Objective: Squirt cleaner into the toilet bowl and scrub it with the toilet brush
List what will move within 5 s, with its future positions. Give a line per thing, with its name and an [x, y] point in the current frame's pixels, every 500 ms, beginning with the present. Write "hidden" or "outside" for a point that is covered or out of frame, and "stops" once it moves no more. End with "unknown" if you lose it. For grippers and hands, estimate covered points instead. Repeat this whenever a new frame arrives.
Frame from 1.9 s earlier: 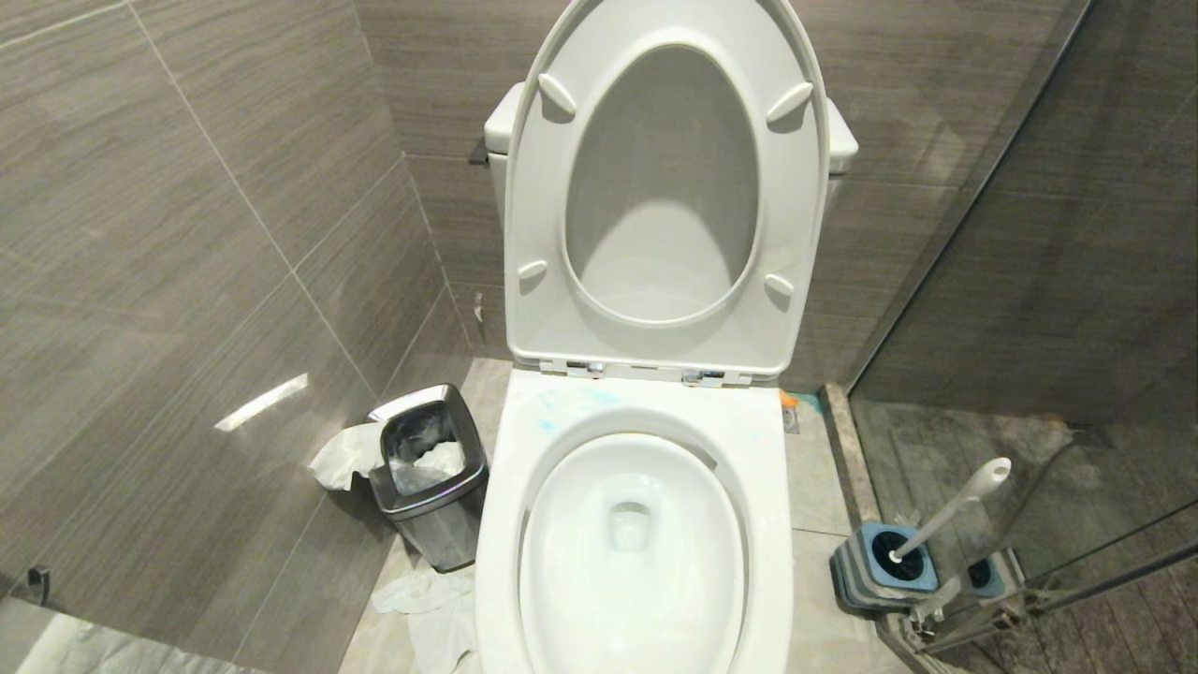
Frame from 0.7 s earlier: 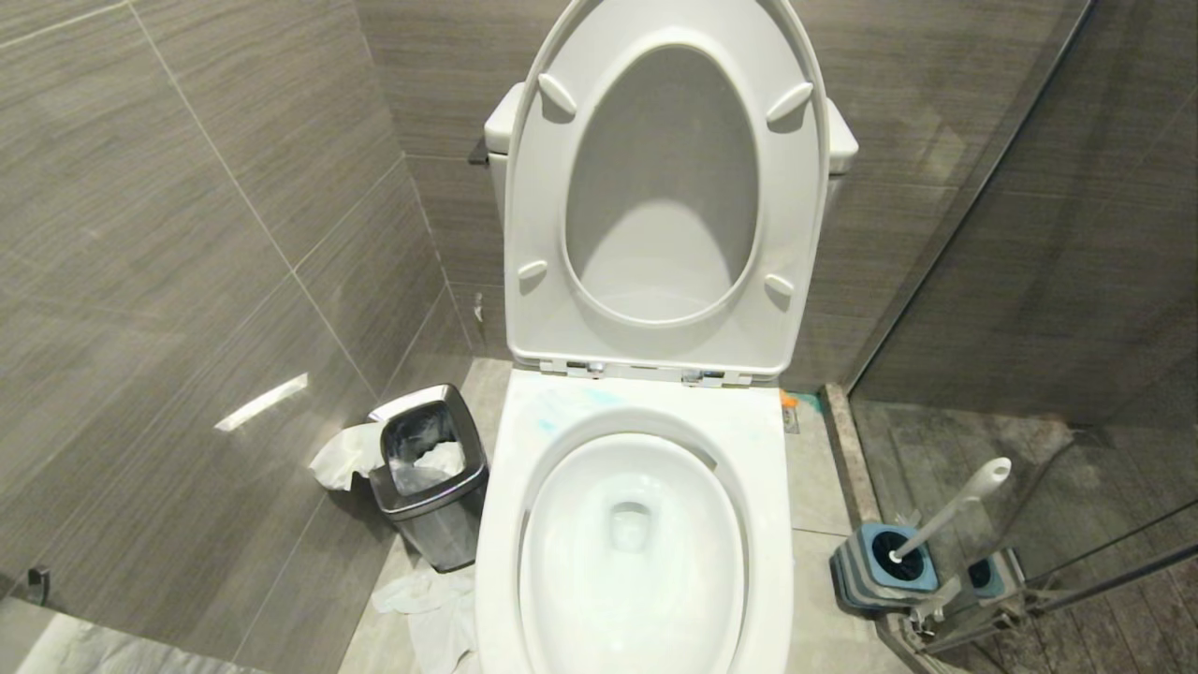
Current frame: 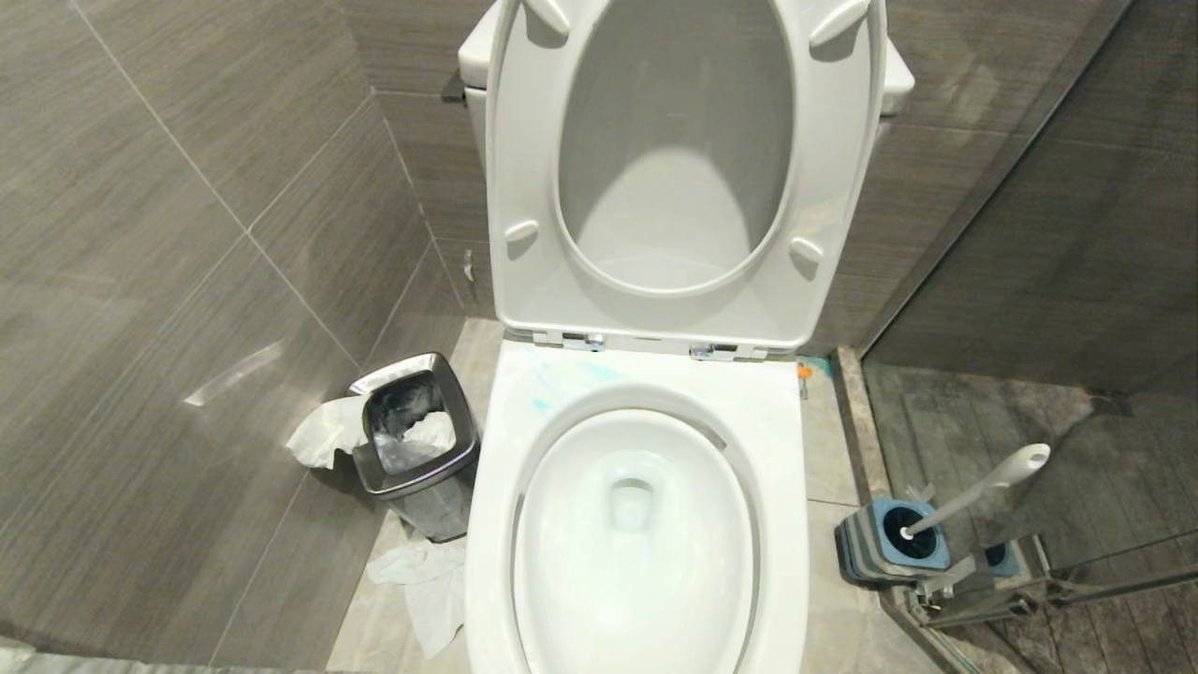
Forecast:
white toilet cleaner bottle with orange cap: [792, 389] [809, 360] [824, 335] hidden hidden hidden hidden hidden hidden hidden hidden

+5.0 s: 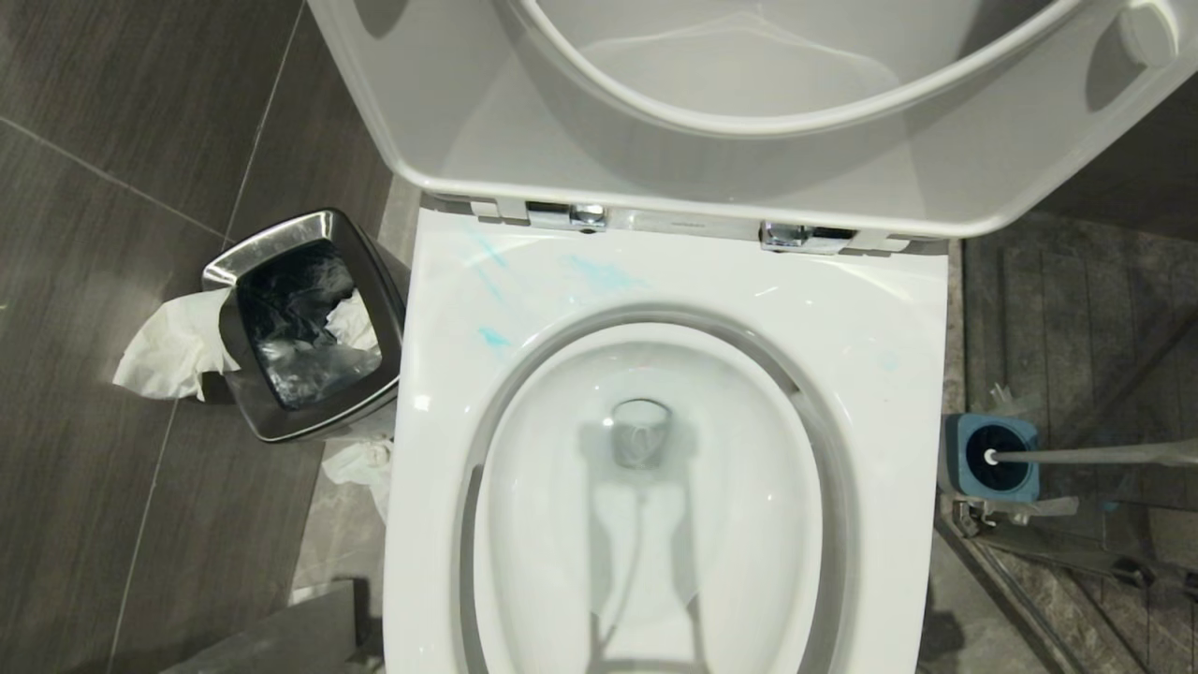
robot's right gripper: outside outside outside outside outside [1131, 460] [1022, 446] [975, 417] [954, 418] [929, 399] [899, 373]

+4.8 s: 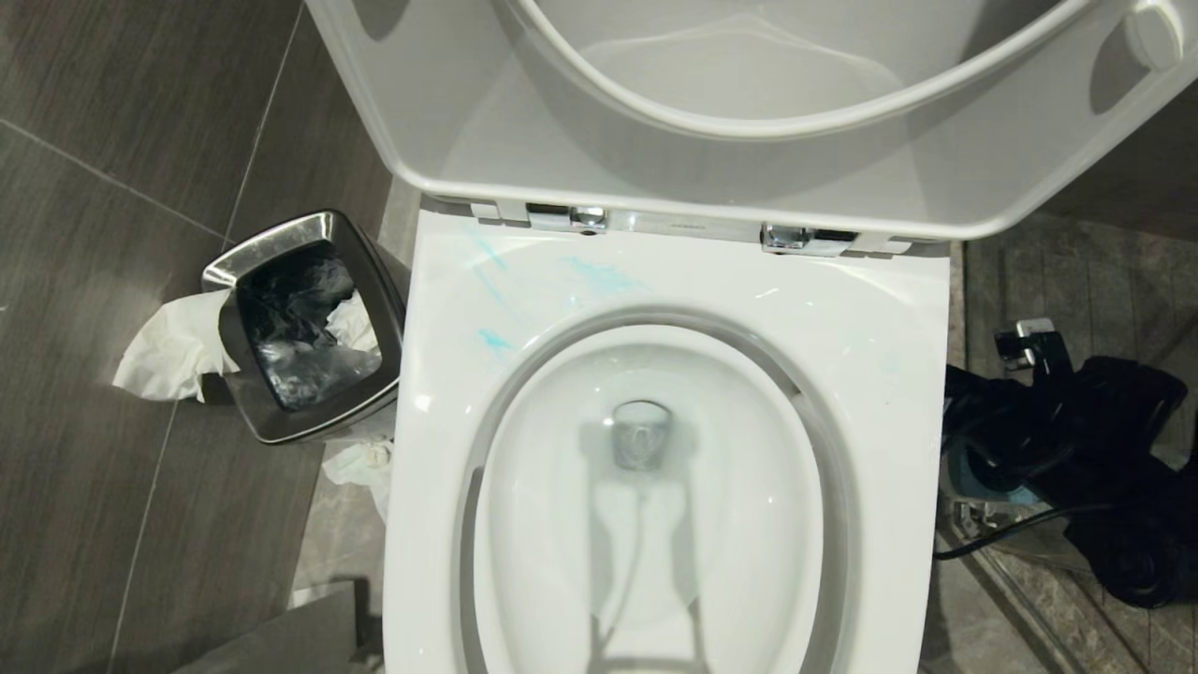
robot's right gripper: [917, 377] [883, 378] [882, 353] [860, 325] [856, 313] [849, 312] [846, 303] [848, 281] [841, 289] [841, 278] [841, 271]

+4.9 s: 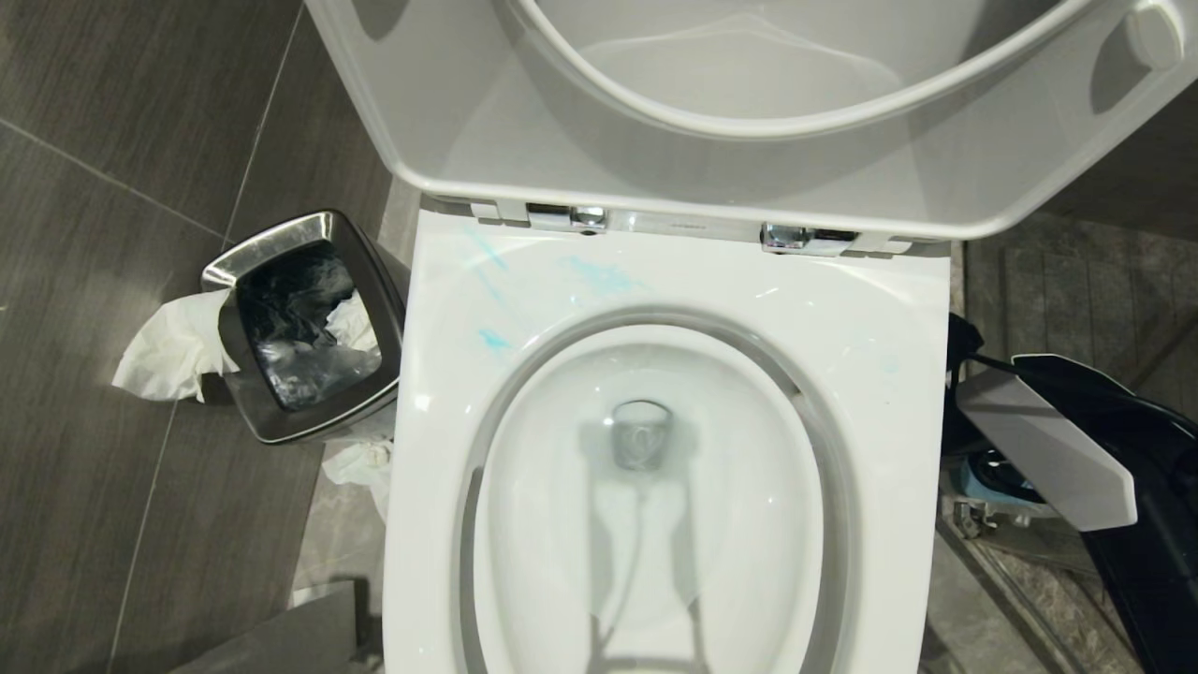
white toilet cleaner bottle with orange cap: hidden hidden hidden hidden hidden hidden hidden hidden hidden [1013, 194] [1099, 176]
robot's right gripper: [841, 273] [839, 274] [838, 270] [837, 269] [838, 266] [837, 266] [841, 268] [887, 258] [941, 230] [1023, 177] [1170, 102]

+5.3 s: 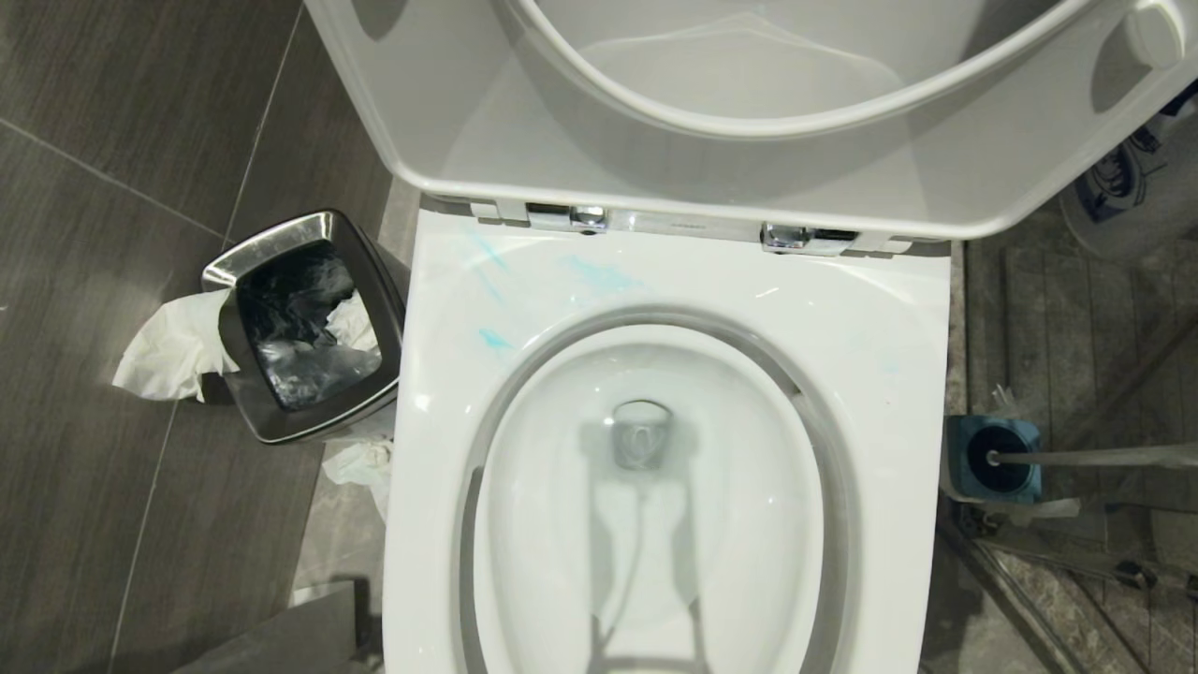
white toilet cleaner bottle with orange cap: [1157, 165] [1187, 223] [1187, 356] [1189, 379] [1191, 402] [1191, 420] [1168, 378] [1146, 336] [1069, 309] [971, 291] [936, 312]
robot's right gripper: outside outside outside outside outside outside outside outside [1110, 250] [973, 286] [936, 309]

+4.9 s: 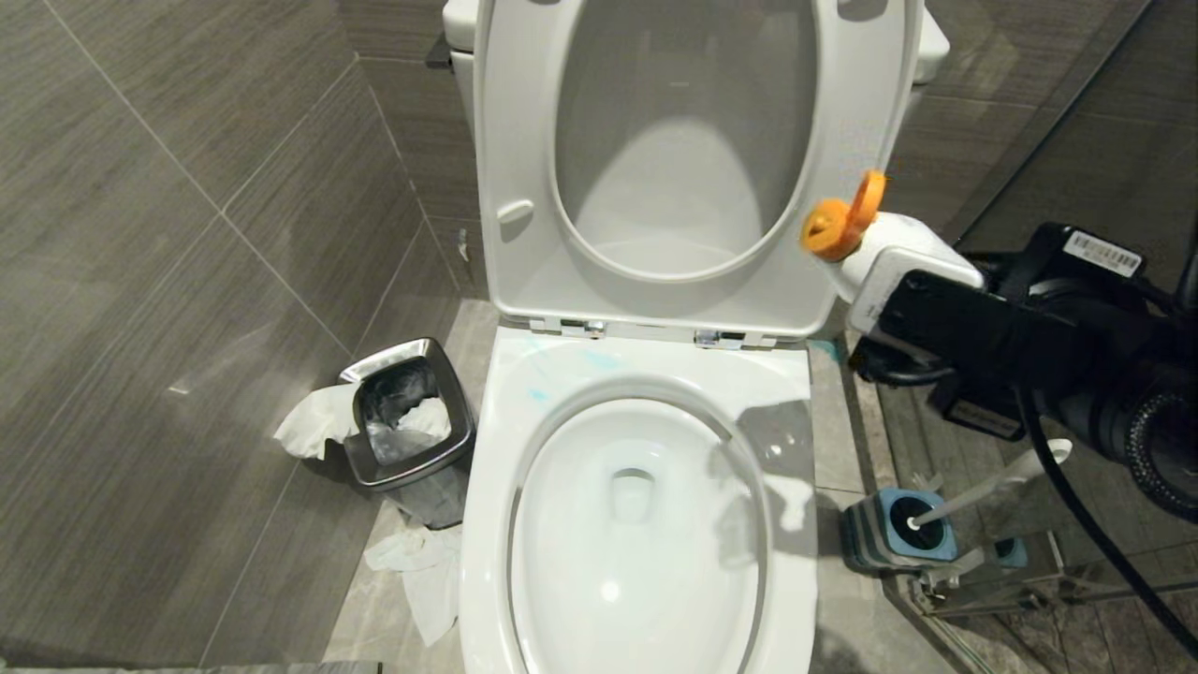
white toilet cleaner bottle with orange cap: [942, 303] [921, 335] [898, 305] [847, 302] [811, 306] [801, 319] [801, 338] [839, 339] [930, 318] [1032, 303] [1026, 313]
robot's right gripper: [951, 298] [903, 334] [890, 307] [853, 305] [820, 302] [814, 305] [802, 331] [830, 344] [946, 310] [1069, 297] [1046, 311]

